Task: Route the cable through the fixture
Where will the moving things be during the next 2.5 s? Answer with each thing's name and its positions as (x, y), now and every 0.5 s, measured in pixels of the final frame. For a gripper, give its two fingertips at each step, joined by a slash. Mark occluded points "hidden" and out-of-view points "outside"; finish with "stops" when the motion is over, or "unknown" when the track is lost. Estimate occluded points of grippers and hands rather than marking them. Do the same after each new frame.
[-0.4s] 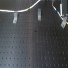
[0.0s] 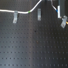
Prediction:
white cable with colored bands: (36, 6) (34, 2) (35, 2) (36, 4) (35, 6) (35, 7)
robot gripper: outside outside (35, 4)/(36, 2) (35, 5)/(36, 3) (35, 7)/(36, 6) (35, 9)/(36, 8)

